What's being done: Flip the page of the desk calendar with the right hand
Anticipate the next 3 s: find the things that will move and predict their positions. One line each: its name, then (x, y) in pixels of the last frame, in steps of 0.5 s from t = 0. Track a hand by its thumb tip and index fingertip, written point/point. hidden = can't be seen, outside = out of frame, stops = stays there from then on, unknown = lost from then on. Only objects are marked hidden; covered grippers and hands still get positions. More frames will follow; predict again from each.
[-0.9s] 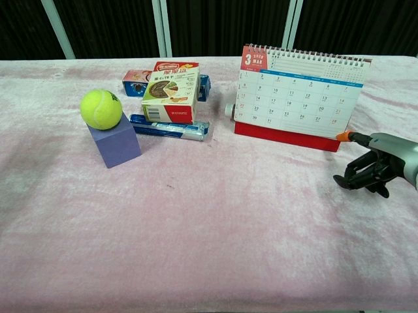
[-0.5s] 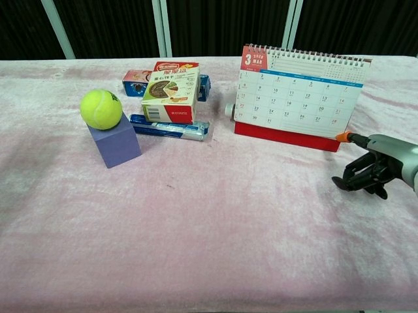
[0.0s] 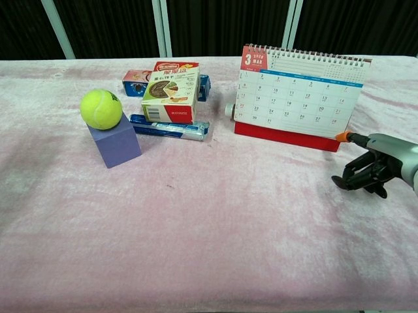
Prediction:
March calendar page: (298, 92) (296, 91) (293, 86) (294, 35) (308, 24) (302, 46) hidden
right robot hand: (332, 177)/(336, 138) (326, 171)/(328, 136) (316, 158)/(315, 129) (314, 100)/(309, 81) (332, 56)/(329, 14) (351, 90)/(342, 27) (354, 99)/(342, 39)

